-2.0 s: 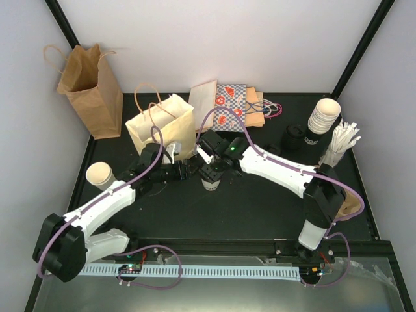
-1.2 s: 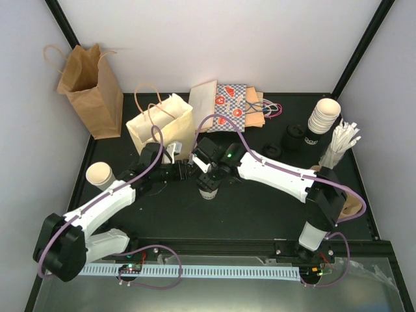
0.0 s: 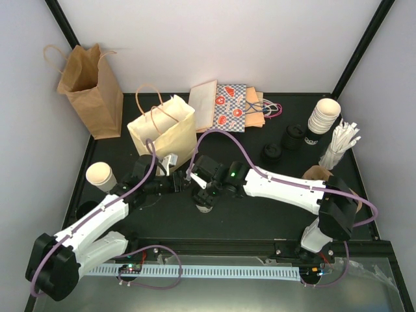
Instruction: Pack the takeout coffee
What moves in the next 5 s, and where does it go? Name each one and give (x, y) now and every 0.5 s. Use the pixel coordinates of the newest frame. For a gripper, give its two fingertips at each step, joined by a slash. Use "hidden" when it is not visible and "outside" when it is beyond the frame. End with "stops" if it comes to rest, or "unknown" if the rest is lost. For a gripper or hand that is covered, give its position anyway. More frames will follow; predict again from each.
robot's left gripper: (187, 182)/(195, 180) (187, 188)/(194, 186) (188, 194)/(194, 192) (190, 195)/(195, 194) (189, 201)/(194, 199) (190, 201)/(196, 200) (193, 214)/(198, 212) (194, 210)/(199, 208) (195, 210)/(200, 208) (198, 208)/(201, 206) (200, 208)/(203, 206)

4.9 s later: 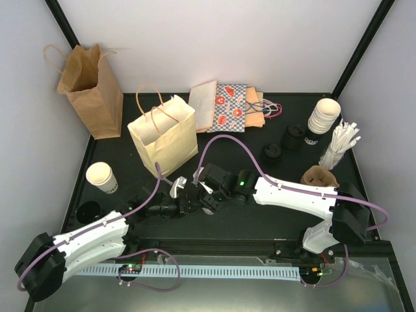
robot's left gripper: (200, 208)/(202, 207) (190, 204)/(196, 202) (190, 193)/(201, 189) (197, 192)/(207, 190) (198, 192)/(208, 190) (193, 184)/(208, 183) (195, 182)/(217, 190) (200, 185)/(220, 196) (202, 187)/(220, 198) (201, 188)/(221, 200) (197, 185)/(219, 197)
robot's right gripper: (203, 203)/(214, 189) (203, 202)/(214, 188) (203, 202)/(214, 188) (203, 203)/(215, 187) (205, 203)/(222, 183) (213, 193)/(232, 176) (227, 190)/(237, 187) (223, 195)/(228, 194) stops

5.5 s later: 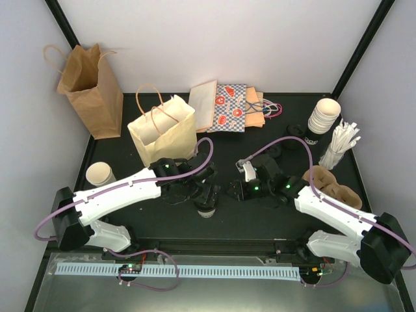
robot's left gripper: (193, 192)/(217, 199) (194, 196)/(220, 201) (194, 194)/(220, 199) (193, 193)/(220, 199) (195, 195)/(219, 201) (197, 195)/(217, 201) (197, 195)/(216, 201) (197, 195)/(216, 201) (199, 194)/(218, 201) (199, 194)/(218, 200) (201, 188)/(220, 195)
robot's right gripper: (225, 192)/(230, 191) (225, 192)/(230, 191) (225, 193)/(230, 191) (225, 193)/(230, 191) (226, 193)/(231, 192) (222, 197)/(227, 195) (219, 197)/(223, 196) (217, 198)/(221, 197) (225, 194)/(231, 192) (236, 186)/(244, 184) (240, 186)/(249, 184)

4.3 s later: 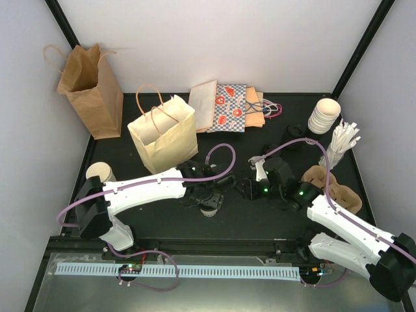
white coffee cup with black lid: (209, 203) (209, 203) (208, 186) (207, 184) (206, 184) (205, 184) (205, 184) (207, 184) (207, 184) (206, 183) (212, 180)
robot's left gripper: (199, 194)/(218, 200) (200, 193)/(219, 199) (200, 175)/(219, 182) (199, 173)/(220, 182) (197, 169)/(222, 179) (143, 149)/(172, 150) (119, 150)/(147, 149) (119, 153)/(147, 151) (119, 154)/(147, 152) (120, 155)/(147, 153) (118, 151)/(146, 150)
robot's right gripper: (234, 186)/(243, 184) (237, 186)/(246, 184) (245, 185)/(254, 184) (245, 186)/(255, 185) (240, 183)/(257, 179) (214, 184)/(235, 172) (195, 181)/(216, 168) (196, 183)/(216, 172) (196, 182)/(214, 172) (195, 182)/(213, 172) (202, 178)/(219, 168)

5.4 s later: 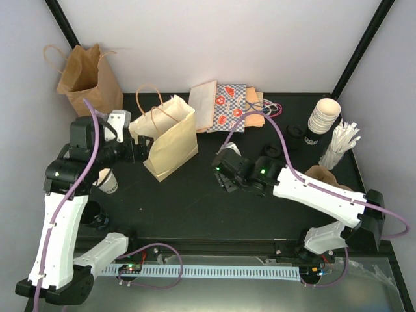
white coffee cup with black lid: (231, 179) (240, 190) (241, 194) (240, 195) (239, 196) (239, 196) (238, 195) (237, 194) (238, 193) (241, 183) (237, 169)
cream paper bag with handles: (163, 137) (163, 137) (163, 137) (163, 137) (163, 137) (163, 137) (163, 137) (163, 137) (164, 137) (168, 146) (178, 165)
robot's left gripper: (126, 138)/(152, 140) (131, 115)/(156, 118) (136, 109)/(160, 114) (143, 108)/(162, 110) (154, 107)/(174, 116) (152, 107)/(166, 121) (160, 117)/(160, 118) (147, 107)/(160, 122) (161, 113)/(163, 115) (174, 130)/(174, 130) (191, 157)/(192, 158)
robot's right gripper: (222, 176)/(240, 167) (236, 190)/(253, 181) (235, 194)/(252, 184) (235, 194)/(251, 185) (234, 195)/(251, 185) (234, 196)/(250, 186) (233, 195)/(250, 185) (232, 193)/(249, 183) (233, 193)/(249, 182) (237, 181)/(255, 172) (244, 158)/(264, 149)

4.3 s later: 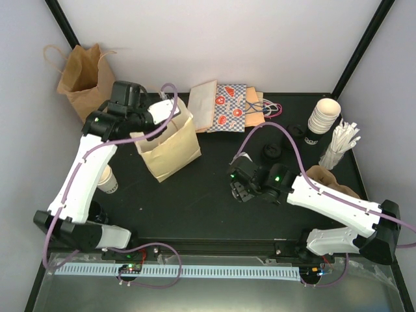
white coffee cup with black lid: (242, 188) (239, 174) (235, 160) (225, 161) (209, 174) (200, 179) (201, 181) (203, 185) (203, 189) stops
cream paper bag with handles: (165, 140) (175, 159) (184, 178) (188, 187) (188, 189) (188, 190) (192, 194) (194, 196) (194, 198) (192, 197) (192, 193)
robot's left gripper: (169, 120)/(169, 120) (186, 149)/(186, 150) (193, 164)/(193, 165) (194, 170)/(195, 171) (193, 173)/(196, 181) (196, 181)/(199, 190) (194, 189)/(197, 197) (186, 175)/(196, 200) (171, 163)/(189, 186) (170, 161)/(183, 180) (176, 165)/(176, 165)
robot's right gripper: (236, 187)/(253, 177) (238, 164)/(257, 155) (245, 154)/(265, 143) (217, 160)/(234, 146) (207, 176)/(222, 162) (199, 177)/(214, 162) (195, 177)/(210, 163) (202, 187)/(216, 173) (202, 194)/(216, 179) (201, 194)/(214, 178) (202, 191)/(215, 175)

